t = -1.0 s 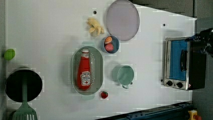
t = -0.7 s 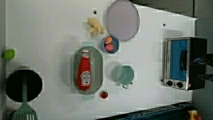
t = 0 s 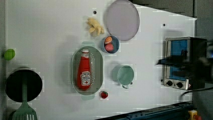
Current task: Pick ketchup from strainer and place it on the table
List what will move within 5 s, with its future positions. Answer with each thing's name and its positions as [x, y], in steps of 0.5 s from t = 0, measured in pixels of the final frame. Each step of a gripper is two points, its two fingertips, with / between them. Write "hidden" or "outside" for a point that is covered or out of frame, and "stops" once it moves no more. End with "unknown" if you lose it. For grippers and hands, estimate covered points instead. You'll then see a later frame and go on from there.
red ketchup bottle: [84, 71] [84, 71] [84, 71] [84, 71] [84, 71] [84, 71] [87, 69] [92, 68] [101, 65] [128, 51] [157, 38]
black robot gripper: [156, 63]/[169, 71] [112, 85]/[129, 89] [88, 91]/[103, 94] [83, 88]/[99, 89] [77, 87]/[94, 88] [75, 81]/[92, 81] [79, 79]/[92, 80] [83, 78]/[97, 80] [90, 75]/[104, 78] [117, 60]/[130, 62] [147, 44]/[159, 48]

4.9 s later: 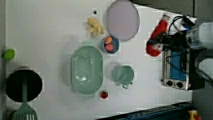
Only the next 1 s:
red ketchup bottle: [158, 36] [154, 43] [150, 49]
black robot gripper: [147, 43]/[159, 47] [144, 49]/[156, 52] [141, 55]/[152, 58]

